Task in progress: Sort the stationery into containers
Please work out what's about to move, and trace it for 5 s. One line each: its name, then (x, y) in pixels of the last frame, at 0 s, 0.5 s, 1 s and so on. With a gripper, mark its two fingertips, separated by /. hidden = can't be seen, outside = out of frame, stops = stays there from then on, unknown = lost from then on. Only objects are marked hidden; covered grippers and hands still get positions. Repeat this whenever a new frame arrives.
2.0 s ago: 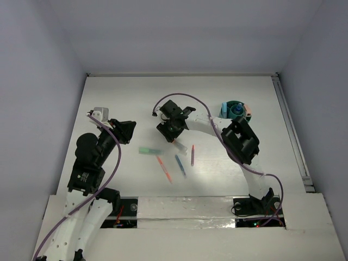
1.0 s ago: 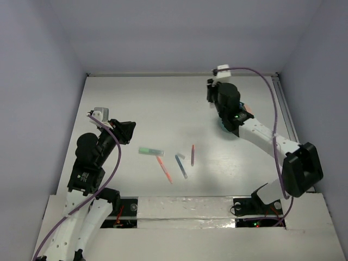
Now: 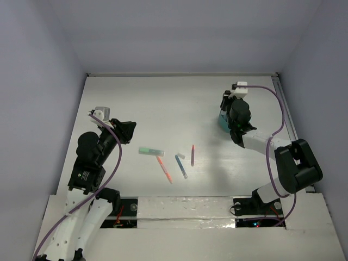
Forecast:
robot's left gripper: (131, 121)/(135, 122) (131, 121)/(135, 122) (131, 121)/(135, 122) (132, 121)/(134, 122) (128, 121)/(130, 121) (121, 120)/(125, 120) (121, 120)/(126, 120) (122, 120)/(126, 120) (124, 120)/(128, 120) (127, 120)/(131, 120) (128, 120)/(132, 120)
robot's right gripper: (226, 93)/(230, 93) (225, 95)/(229, 95) (223, 98)/(232, 98) (213, 95)/(213, 95) (154, 139)/(161, 130) (143, 154)/(149, 142) (143, 148)/(146, 142) (150, 133)/(152, 130) (199, 87)/(203, 86) (224, 90)/(229, 90) (227, 91)/(231, 91)

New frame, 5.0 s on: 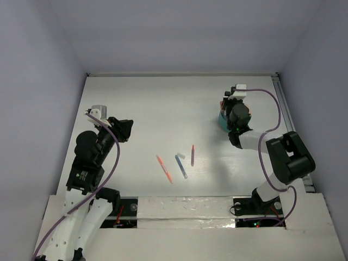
robot's left gripper: (128, 120)/(132, 120) (128, 119)/(132, 119) (128, 119)/(133, 119) (133, 120)/(137, 120) (145, 125)/(146, 125) (162, 133)/(163, 133) (186, 148)/(189, 149) (197, 150)/(200, 151) (191, 151)/(196, 153) stops
robot's right gripper: (227, 91)/(231, 91) (224, 95)/(229, 95) (221, 94)/(234, 94) (201, 107)/(201, 107) (186, 150)/(187, 149) (193, 149)/(196, 147) (220, 126)/(220, 126) (231, 126)/(235, 126) (229, 127)/(233, 127) (225, 127)/(229, 127) (225, 126)/(230, 126)

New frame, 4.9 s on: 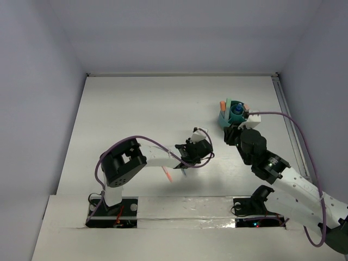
purple pen with red tip: hidden hidden (194, 133) (175, 132) (160, 131) (158, 131) (158, 131) (158, 132) (160, 132) (170, 137) (177, 136)
clear pen cap: hidden hidden (181, 156) (181, 156) (181, 156) (181, 156) (182, 154) (184, 152) (188, 152) (188, 126) (187, 114)
robot's left gripper: (193, 153)/(197, 154) (197, 152)/(199, 153) (193, 131)/(195, 131) (164, 123)/(166, 123) (159, 129)/(161, 129) (156, 128)/(158, 128) (156, 128)/(158, 128) (156, 128)/(159, 128) (157, 128)/(159, 128) (170, 135)/(172, 136) (176, 133)/(178, 133)
robot's right gripper: (225, 126)/(229, 126) (227, 126)/(232, 126) (223, 130)/(223, 130) (196, 151)/(196, 151) (179, 152)/(186, 148) (179, 153)/(183, 150) (180, 152)/(181, 151) (182, 148)/(186, 146) (186, 147)/(187, 147) (189, 122)/(190, 122) (188, 106)/(189, 106)

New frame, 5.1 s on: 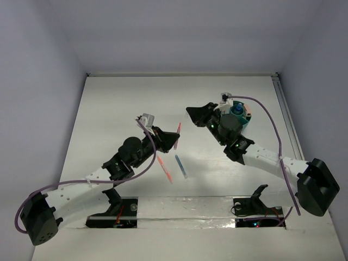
purple pen with red tip: (178, 136) (179, 137) (179, 136) (179, 135) (178, 135) (176, 134) (175, 133) (173, 131) (171, 134) (169, 136) (168, 139)
clear pen cap: (186, 113) (185, 114) (183, 117) (182, 118) (181, 119) (179, 120) (177, 120) (174, 118) (172, 121) (171, 123) (168, 126)
robot's left gripper: (177, 133)/(178, 133) (179, 134)/(180, 135) (179, 133)/(180, 133) (178, 132)/(180, 133) (177, 132)/(179, 133) (175, 131)/(177, 131) (174, 130)/(176, 130) (172, 127)/(174, 128) (170, 130)/(172, 130) (168, 132)/(170, 133) (166, 135)/(168, 135)
robot's right gripper: (188, 107)/(188, 107) (185, 107)/(186, 108) (184, 110)/(185, 110) (182, 112)/(183, 112) (180, 114)/(181, 114) (177, 116)/(177, 116) (176, 116)/(177, 116) (172, 114)/(173, 114) (171, 119)/(171, 118) (169, 122)/(170, 122) (166, 125)/(167, 124)

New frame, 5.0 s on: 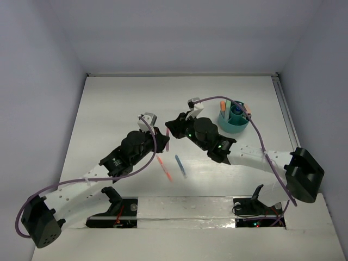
purple pen with red tip: (167, 139) (168, 137) (169, 134) (180, 130) (212, 120) (241, 111) hidden hidden hidden hidden hidden
clear pen cap: (167, 127) (169, 125) (171, 121) (181, 118) (206, 111) hidden hidden hidden hidden hidden hidden
robot's left gripper: (166, 135)/(168, 135) (167, 132)/(169, 133) (168, 131)/(169, 131) (166, 127)/(173, 129) (163, 123)/(172, 127) (167, 132)/(173, 135) (169, 133)/(175, 136) (170, 133)/(175, 136) (171, 133)/(176, 136) (170, 133)/(175, 136) (168, 132)/(171, 133)
robot's right gripper: (166, 125)/(167, 124) (166, 127)/(169, 126) (166, 128)/(168, 127) (172, 125)/(174, 125) (217, 113)/(218, 114) (249, 110)/(251, 111) (251, 107)/(253, 108) (246, 107)/(248, 108) (242, 110)/(245, 112) (234, 113)/(248, 119) (234, 108)/(234, 108)

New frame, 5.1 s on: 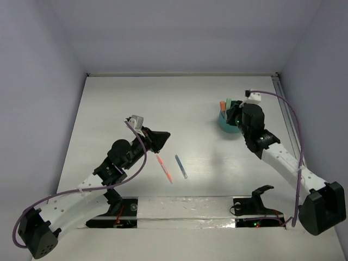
blue pen: (181, 166) (182, 166) (183, 165) (209, 134) (235, 104) (237, 106) (240, 107) hidden hidden hidden (244, 123)
robot's left gripper: (167, 131)/(169, 132) (157, 134)/(160, 134) (149, 144)/(157, 142) (150, 150)/(158, 147) (150, 154)/(160, 151) (151, 155)/(162, 152) (152, 156)/(162, 153) (154, 155)/(163, 153) (157, 156)/(165, 155) (158, 155)/(163, 154) (164, 152)/(166, 151)
robot's right gripper: (226, 110)/(226, 110) (176, 159)/(183, 155) (177, 160)/(181, 157) (186, 138)/(186, 138) (244, 99)/(244, 99) (248, 99)/(248, 99) (244, 102)/(244, 102) (242, 107)/(244, 108) (237, 105)/(251, 110) (228, 110)/(228, 110) (194, 139)/(203, 136)

